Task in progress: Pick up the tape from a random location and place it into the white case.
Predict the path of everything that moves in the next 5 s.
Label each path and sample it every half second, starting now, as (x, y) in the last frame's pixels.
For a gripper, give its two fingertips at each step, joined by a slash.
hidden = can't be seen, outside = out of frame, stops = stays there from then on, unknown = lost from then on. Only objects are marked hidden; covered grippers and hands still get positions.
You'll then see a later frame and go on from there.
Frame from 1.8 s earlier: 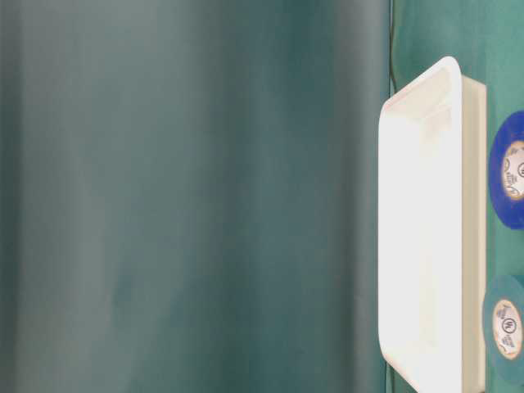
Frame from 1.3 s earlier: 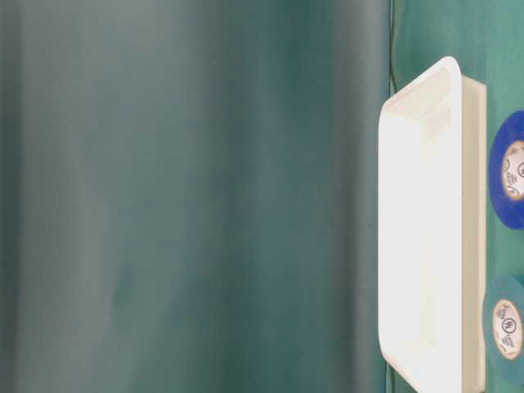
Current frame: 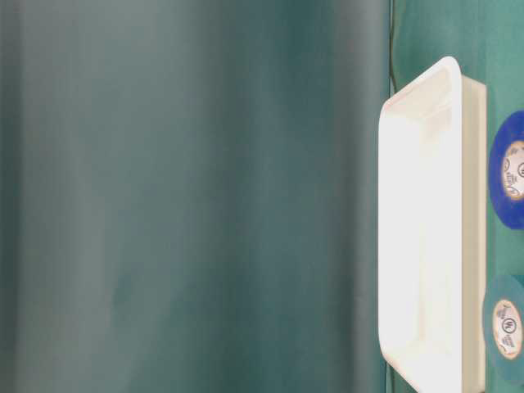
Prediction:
black robot gripper: outside (129, 303)/(117, 302) (130, 229)/(113, 229) (152, 168)/(134, 167) (188, 146)/(174, 142) (239, 144)/(229, 139) (307, 169)/(300, 165) (307, 170)/(300, 165) (346, 165)/(339, 163) outside outside

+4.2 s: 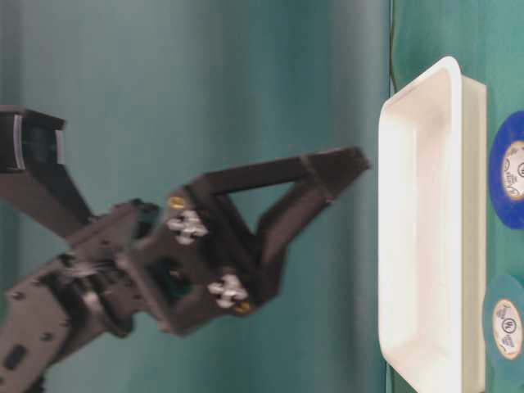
blue tape roll: (517, 170) (517, 170) (517, 170) (517, 170) (517, 170) (519, 177) (521, 182) (492, 187) (430, 196) (335, 201) (237, 203)
black robot gripper: (367, 162)/(359, 162) outside outside outside outside outside outside outside (458, 189)/(440, 196) (355, 197)/(344, 200) (248, 202)/(241, 204)

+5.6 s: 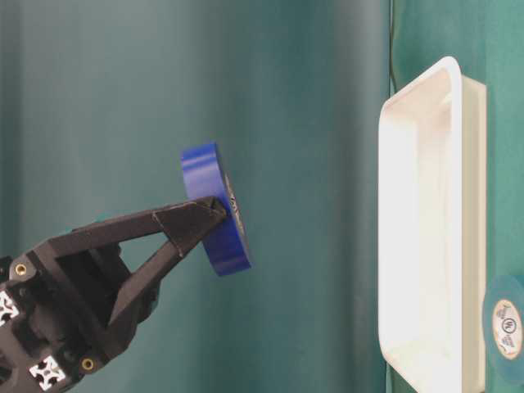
blue tape roll: (216, 209) (218, 209) (219, 210) (219, 225) (220, 228) (282, 233) (359, 238) (412, 242) (427, 243) (430, 243) (435, 243)
black robot gripper: (224, 210)/(219, 210) (226, 208)/(221, 210) (228, 206)/(223, 210) (227, 215)/(223, 222) (227, 218)/(223, 225) (292, 221)/(286, 229) (374, 226)/(364, 235) (431, 230)/(419, 238) (447, 231)/(434, 239) (429, 231)/(416, 238) (399, 230)/(389, 237)

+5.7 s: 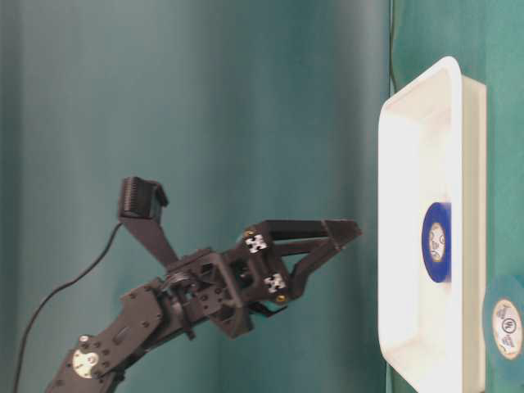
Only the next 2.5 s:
black robot gripper: (360, 229)/(353, 235) (317, 227)/(306, 240) (267, 236)/(261, 247) (263, 237)/(256, 248) (262, 238)/(255, 249) (258, 239)/(252, 251)

